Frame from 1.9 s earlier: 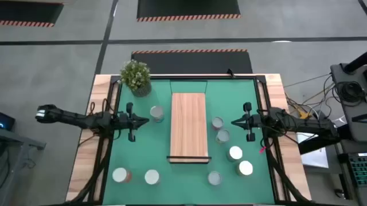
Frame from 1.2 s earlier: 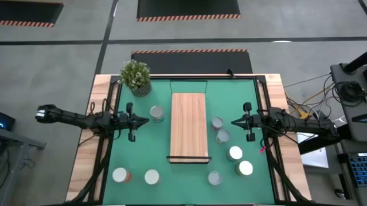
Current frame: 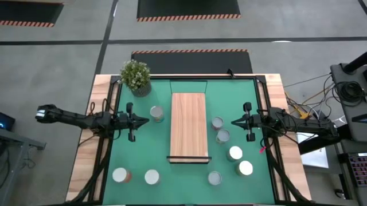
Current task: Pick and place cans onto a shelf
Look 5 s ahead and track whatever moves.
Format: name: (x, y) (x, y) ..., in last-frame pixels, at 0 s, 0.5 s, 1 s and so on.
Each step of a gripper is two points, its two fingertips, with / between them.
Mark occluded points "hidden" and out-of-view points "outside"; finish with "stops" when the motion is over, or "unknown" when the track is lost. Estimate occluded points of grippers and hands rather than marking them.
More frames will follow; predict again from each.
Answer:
robot's left gripper: (149, 120)/(149, 120) (149, 120)/(149, 120) (149, 120)/(149, 120) (149, 120)/(149, 120) (144, 116)/(144, 116) (138, 107)/(138, 107) (145, 109)/(145, 109) stops
robot's right gripper: (229, 124)/(229, 124) (229, 124)/(229, 124) (229, 124)/(229, 124) (229, 124)/(229, 124) (229, 121)/(229, 121) (231, 110)/(231, 110) (227, 109)/(227, 109) (222, 121)/(222, 121) (235, 137)/(235, 137) (237, 147)/(237, 147) (233, 151)/(233, 150)

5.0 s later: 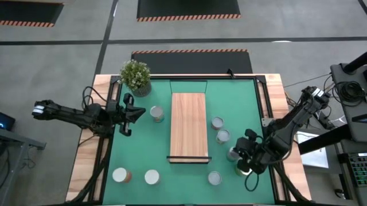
blue can with pale lid: (235, 154) (235, 154) (235, 154) (235, 154) (235, 154) (235, 154) (237, 151) (237, 139) (224, 122) (206, 111) (192, 106)
robot's right gripper: (233, 151)/(233, 150) (232, 157)/(235, 146) (233, 161)/(234, 147) (234, 161)/(237, 147) (235, 159)/(238, 146) (234, 159)/(238, 146) (236, 156)/(240, 145) (237, 143)/(243, 132) (224, 123)/(231, 113) (204, 111)/(212, 101) (188, 103)/(195, 94)

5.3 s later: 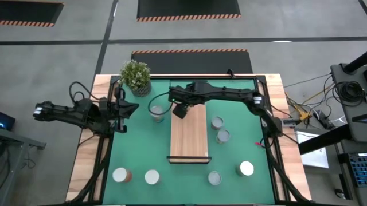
blue can with pale lid: (185, 104) (184, 103) (183, 102) (182, 102) (181, 102) (181, 102) (181, 101) (180, 100) (180, 99) stops
robot's right gripper: (182, 105)/(188, 96) (179, 104)/(185, 95) (178, 104)/(185, 94) (180, 101)/(187, 90) (178, 115)/(179, 110) (181, 113)/(181, 113) (185, 109)/(185, 109) (185, 102)/(185, 102) (183, 100)/(183, 100) (181, 99)/(181, 99) (182, 97)/(182, 97)

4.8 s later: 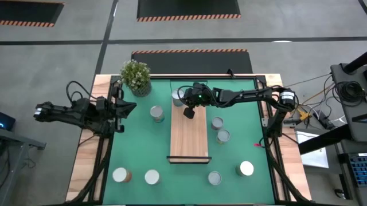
robot's left gripper: (137, 104)/(137, 104) (139, 106)/(139, 106) (149, 102)/(149, 102) (160, 111)/(160, 111) (156, 121)/(156, 121) (155, 111)/(156, 115) (156, 104)/(158, 116) (156, 104)/(158, 116) (156, 104)/(158, 115) (154, 105)/(157, 116) (154, 106)/(156, 116)
robot's right gripper: (181, 100)/(181, 99) (188, 98)/(188, 98) (202, 103)/(202, 103) (209, 101)/(209, 101) (210, 102)/(210, 102) stops

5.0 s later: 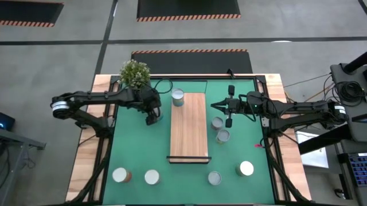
blue can with grey lid: (157, 113) (167, 111) (176, 111) (185, 112) (194, 114) (193, 114) (192, 114) (189, 115) stops
robot's left gripper: (154, 106)/(156, 116) (161, 104)/(164, 115) (177, 104)/(180, 116) (187, 105)/(190, 116) (189, 104)/(193, 115) (189, 105)/(193, 116) (188, 105)/(192, 116) (185, 107)/(189, 118) (185, 107)/(189, 118) (187, 106)/(191, 119) (185, 117)/(184, 131)
robot's right gripper: (210, 105)/(210, 105) (211, 105)/(211, 105) (216, 105)/(216, 105) (218, 106)/(218, 105) stops

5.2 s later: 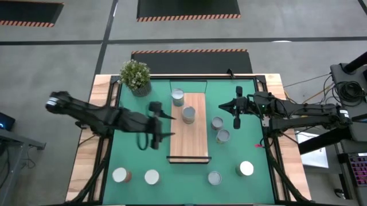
blue can with grey lid: (189, 115) (189, 115) (189, 115) (189, 115) (189, 115) (189, 115) (189, 115) (190, 112) (192, 106) (193, 103) (194, 100)
robot's left gripper: (175, 118)/(174, 131) (150, 112)/(151, 113) (143, 111)/(143, 111) (140, 109)/(140, 109) (136, 108)/(136, 108) stops
robot's right gripper: (218, 106)/(218, 106) (211, 107)/(211, 107) (206, 110)/(206, 110) (195, 109)/(195, 109) (186, 108)/(186, 108) (189, 108)/(189, 108) (189, 110)/(189, 110) (189, 108)/(189, 108) (191, 102)/(191, 102) (191, 98)/(191, 98) (191, 95)/(191, 95)

